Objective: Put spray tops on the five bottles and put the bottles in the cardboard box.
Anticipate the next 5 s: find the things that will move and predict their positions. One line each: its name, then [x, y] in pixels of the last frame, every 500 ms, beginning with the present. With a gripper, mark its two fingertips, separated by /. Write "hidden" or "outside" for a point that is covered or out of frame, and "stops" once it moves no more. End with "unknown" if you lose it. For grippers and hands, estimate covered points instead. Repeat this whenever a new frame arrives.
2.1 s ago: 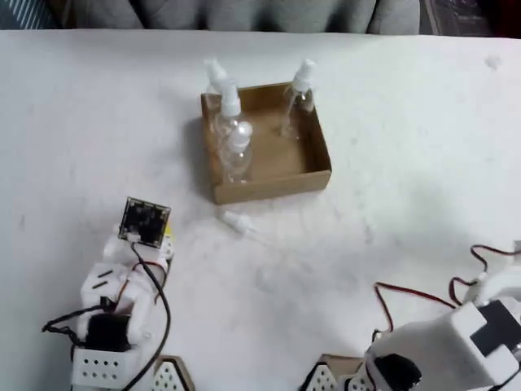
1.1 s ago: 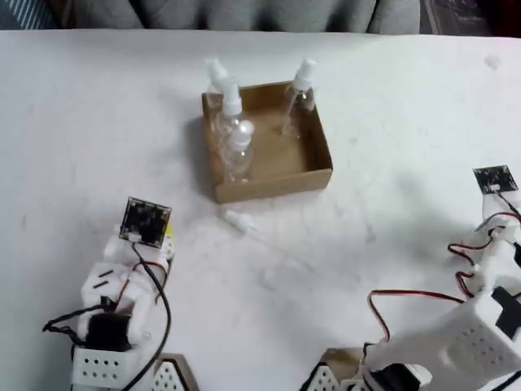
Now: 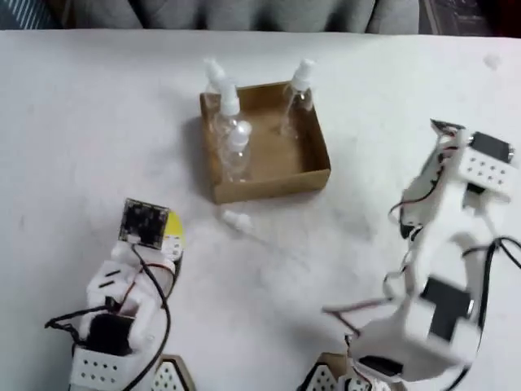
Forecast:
right gripper: [405, 232]/[422, 234] [384, 244]/[402, 244] [377, 254]/[395, 255] [382, 253]/[395, 256] [385, 250]/[395, 253] [385, 250]/[395, 253] [385, 250]/[395, 253] [384, 250]/[394, 253] [381, 249]/[391, 252] [378, 248]/[388, 250] [383, 247]/[393, 250]

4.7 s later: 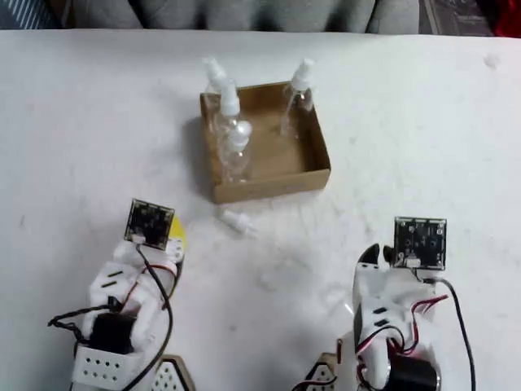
clear plastic bottle: [353, 314] [353, 314] [353, 314] [353, 314] [353, 314] [353, 314] [353, 314] [360, 313] [389, 300] [411, 262] [425, 298]
left gripper: [164, 212]/[173, 213] [164, 212]/[173, 213] [169, 214]/[178, 216] [194, 226]/[201, 230] [219, 238]/[224, 244] [283, 280]/[285, 296] [346, 293]/[345, 324] [376, 295]/[370, 328] [393, 285]/[383, 324] [381, 246]/[381, 284] [346, 198]/[358, 235]
right gripper: [377, 243]/[387, 246] [387, 250]/[398, 252] [396, 256]/[406, 257] outside outside outside outside outside outside outside outside

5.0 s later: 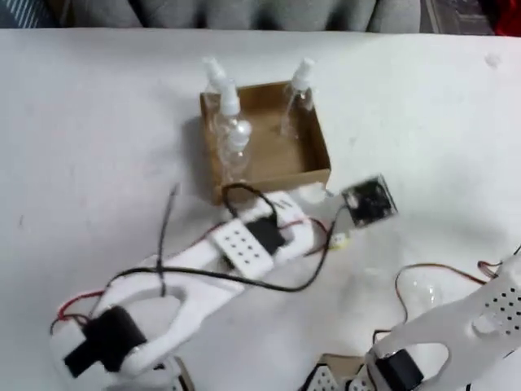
clear plastic bottle: [425, 298] [405, 289] [387, 279] [384, 279] [384, 279] [367, 268] [343, 253] [322, 243] [329, 252] [344, 257] [343, 260]
left gripper: [346, 198]/[358, 235] [289, 168]/[308, 203] [204, 169]/[230, 198] [181, 205]/[209, 223] [176, 208]/[209, 227] [182, 210]/[211, 234] [186, 212]/[212, 238] stops
right gripper: outside outside [449, 266]/[471, 248] [423, 289]/[427, 262] [405, 296]/[405, 269] [390, 283]/[385, 256] [373, 266]/[370, 239] [360, 242]/[372, 223] [372, 246]/[399, 238] [388, 263]/[420, 262] [377, 243]/[412, 249]

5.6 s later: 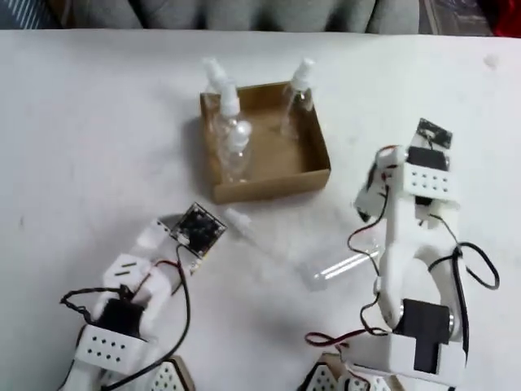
clear plastic bottle: [343, 262] [334, 262] [327, 267] hidden hidden [419, 228] [418, 233] [417, 240] [415, 244] [412, 240] [409, 240]
left gripper: [186, 213]/[212, 239] [186, 213]/[212, 239] [186, 213]/[212, 239] [186, 213]/[212, 239] [186, 213]/[212, 239] [186, 213]/[212, 239] [186, 213]/[212, 239] [186, 212]/[212, 239] [185, 211]/[216, 237] [188, 209]/[230, 221] [217, 209]/[254, 209]
right gripper: [363, 220]/[403, 233] [344, 240]/[386, 243] [349, 240]/[390, 242] [390, 227]/[428, 230] [397, 224]/[432, 223] [400, 219]/[434, 224] [397, 223]/[431, 230] [392, 229]/[427, 236] [386, 240]/[423, 246] [388, 236]/[425, 241] [385, 237]/[422, 241]

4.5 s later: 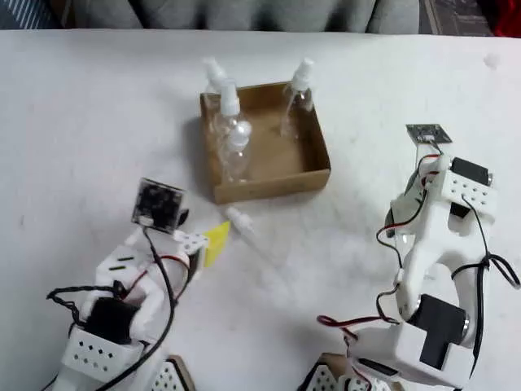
clear plastic bottle: [412, 240] [409, 240] [409, 240] [409, 240] [409, 240] [412, 237] [401, 217] [349, 183] [296, 164] [252, 186] [237, 212]
white spray top with tube: [246, 228] [246, 228] [246, 228] [246, 228] [246, 228] [232, 239] [209, 224] [138, 184] [66, 149] [40, 95] [70, 92]
left gripper: [188, 209]/[230, 221] [217, 209]/[254, 209] [226, 211]/[266, 211] [228, 212]/[263, 208] [229, 213]/[253, 207] [230, 216]/[248, 214] [207, 206]/[228, 205] [125, 169]/[146, 160] [37, 134]/[58, 120] [0, 78]/[21, 59] [29, 79]/[61, 59]
right gripper: [388, 236]/[425, 241] [385, 237]/[422, 241] [386, 238]/[423, 241] [387, 239]/[423, 241] [388, 240]/[423, 241] [387, 252]/[424, 242] [380, 241]/[415, 225] [328, 201]/[364, 188] [275, 176]/[311, 164] [229, 198]/[268, 179] [210, 223]/[249, 199]

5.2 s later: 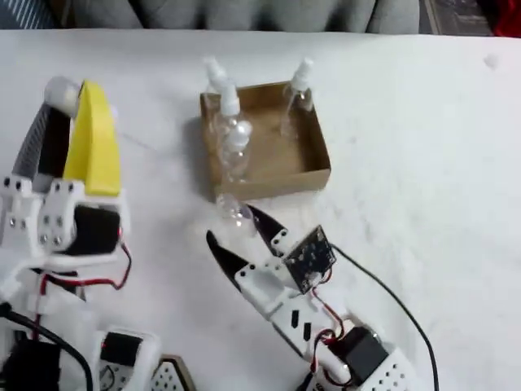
clear plastic bottle: [237, 220] [227, 230] [224, 233] [224, 232] [223, 234] [233, 229] [248, 221] [287, 194] [306, 161] [294, 160] [274, 179]
white spray top with tube: [88, 109] [121, 120] [139, 136] [152, 157] [192, 183] [212, 191] [232, 188] [282, 164] [308, 122] [295, 113] [270, 129]
left gripper: [49, 99]/[86, 80] [80, 104]/[118, 88] [99, 119]/[136, 106] [119, 142]/[153, 132] [170, 166]/[200, 162] [174, 185]/[216, 192] [164, 201]/[226, 224] [164, 222]/[221, 242] [196, 232]/[219, 241] [223, 241]/[233, 248] [243, 244]/[251, 255]
right gripper: [208, 231]/[246, 204] [200, 242]/[235, 214] [197, 246]/[231, 217] [198, 246]/[232, 216] [196, 248]/[231, 217] [205, 240]/[242, 212] [220, 226]/[260, 204] [259, 192]/[307, 181] [275, 153]/[329, 149] [262, 153]/[317, 146] [242, 177]/[297, 165]

